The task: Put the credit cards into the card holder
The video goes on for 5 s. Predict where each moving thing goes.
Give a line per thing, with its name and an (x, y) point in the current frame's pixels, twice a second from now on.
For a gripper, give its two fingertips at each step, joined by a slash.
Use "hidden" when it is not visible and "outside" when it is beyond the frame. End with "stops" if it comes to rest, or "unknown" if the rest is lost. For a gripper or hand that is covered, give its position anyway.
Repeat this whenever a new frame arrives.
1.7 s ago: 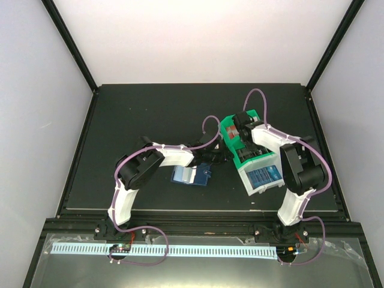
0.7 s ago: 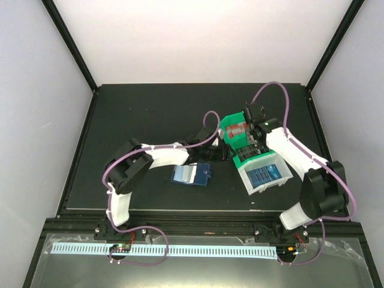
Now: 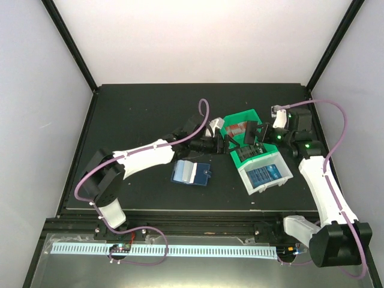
black VIP credit card: (251, 133) (244, 135) (238, 135) (236, 129) (235, 125) (234, 122) (233, 119) (237, 114) (219, 131) (188, 157) (172, 167)
black credit card: (251, 133) (244, 135) (238, 135) (236, 129) (234, 125) (233, 122) (231, 119) (222, 120) (184, 145) (167, 167) (164, 171)
left gripper: (239, 144)/(239, 148) (237, 138)/(236, 143) (235, 132)/(234, 137) (233, 127)/(233, 131) (232, 124)/(232, 127) (231, 121)/(231, 124) (230, 118)/(230, 121) (220, 119)/(220, 121) (184, 143)/(184, 146) (167, 165)/(167, 168) (164, 170)/(164, 173)
right gripper: (253, 131)/(253, 134) (247, 131)/(247, 134) (242, 130)/(242, 133) (242, 129)/(243, 132) (242, 128)/(243, 131) (241, 125)/(241, 129) (241, 121)/(240, 127) (240, 117)/(239, 120) (222, 131)/(222, 134) (188, 157)/(189, 160) (172, 166)/(174, 169)

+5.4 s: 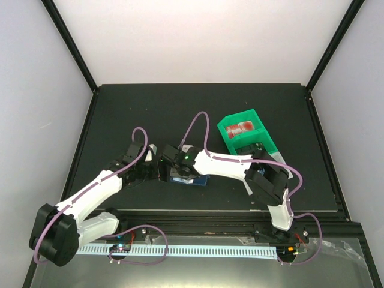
blue card holder: (190, 173) (202, 175) (208, 175) (208, 175) (198, 178) (194, 180) stops
black VIP credit card: (164, 170) (175, 165) (185, 165) (201, 168) (203, 167) (201, 169) (200, 174) (200, 176) (199, 177) (197, 177) (194, 178)
black credit card: (163, 170) (164, 172) (166, 173) (168, 172) (169, 171) (169, 175) (170, 181) stops
left gripper: (162, 169)/(162, 172) (164, 170)/(164, 173) (166, 171)/(166, 174) (168, 171)/(168, 174) (168, 170)/(168, 173) (168, 174)/(168, 177) (169, 180)/(169, 183) stops
right gripper: (166, 168)/(167, 171) (175, 165)/(177, 168) (186, 165)/(187, 168) (201, 168)/(203, 171) (203, 166)/(204, 169) (202, 169)/(203, 171) (203, 173)/(203, 176) (203, 175)/(203, 178) (202, 176)/(203, 179) (200, 177)/(200, 180) (197, 178)/(198, 181)

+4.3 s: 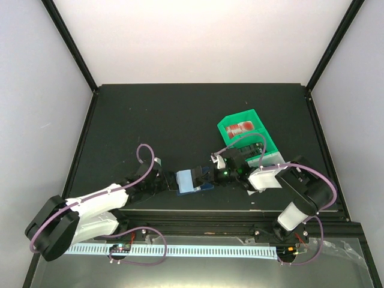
black VIP credit card: (197, 177) (195, 178) (192, 179) (190, 180) (188, 180) (187, 181) stops
right gripper: (200, 176)/(201, 179) (198, 177)/(198, 180) (195, 178)/(196, 181) (193, 179)/(193, 182) (190, 179)/(191, 182) (188, 179)/(189, 182) (190, 179)/(191, 182) (193, 179)/(195, 183) (192, 179)/(196, 184) (189, 179)/(193, 187) (185, 179)/(190, 189)

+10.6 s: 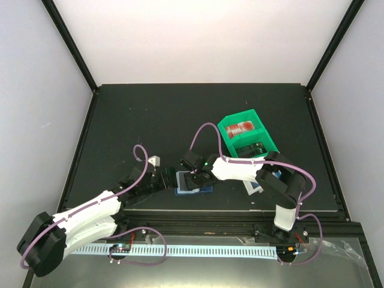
blue card holder: (194, 182) (194, 182) (195, 182) (199, 182) (202, 182) (202, 182) (202, 182) (205, 180) (207, 179) (208, 178) (209, 176)
black VIP credit card: (185, 182) (185, 182) (187, 181) (192, 180) (197, 178) (197, 179) (197, 180) (204, 179) (209, 177) (212, 173) (212, 170)
black credit card: (170, 178) (172, 179) (175, 179) (182, 179) (188, 179) (189, 180) (191, 181) (191, 182) (191, 183) (189, 181) (188, 178)
left gripper: (169, 177)/(169, 180) (170, 178)/(170, 181) (173, 178)/(173, 181) (180, 178)/(180, 181) (186, 178)/(186, 181) (187, 178)/(187, 181) (188, 179)/(188, 182) (189, 180)/(188, 183) (189, 180)/(188, 183) (187, 179)/(187, 182) (186, 176)/(186, 179)
right gripper: (185, 179)/(190, 189) (185, 179)/(190, 189) (187, 179)/(191, 189) (193, 178)/(197, 189) (195, 177)/(200, 188) (195, 178)/(199, 189) (194, 179)/(199, 190) (200, 177)/(205, 187) (206, 175)/(210, 183) (208, 170)/(212, 179) (211, 166)/(214, 175)

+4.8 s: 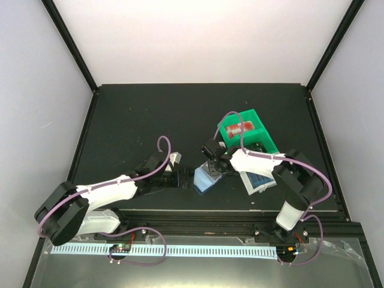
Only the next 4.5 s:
blue card holder: (209, 176) (209, 176) (199, 178) (193, 178) (187, 178) (187, 178) (187, 178) (187, 178) (187, 178) (184, 179)
black VIP credit card: (212, 170) (213, 169) (205, 174) (200, 175) (195, 175) (195, 175) (195, 175) (195, 175) (195, 175) (192, 176)
black credit card: (188, 178) (188, 177) (185, 177) (183, 175) (182, 173) (185, 175) (185, 176) stops
left gripper: (187, 176)/(187, 179) (186, 175)/(186, 178) (183, 176)/(183, 179) (181, 174)/(181, 177) (179, 172)/(180, 175) (182, 174)/(183, 177) (182, 175)/(182, 178) (181, 176)/(182, 179) (184, 175)/(184, 179) (190, 174)/(189, 179)
right gripper: (210, 166)/(214, 175) (213, 166)/(216, 175) (212, 173)/(214, 180) (209, 175)/(210, 182) (205, 176)/(206, 182) stops

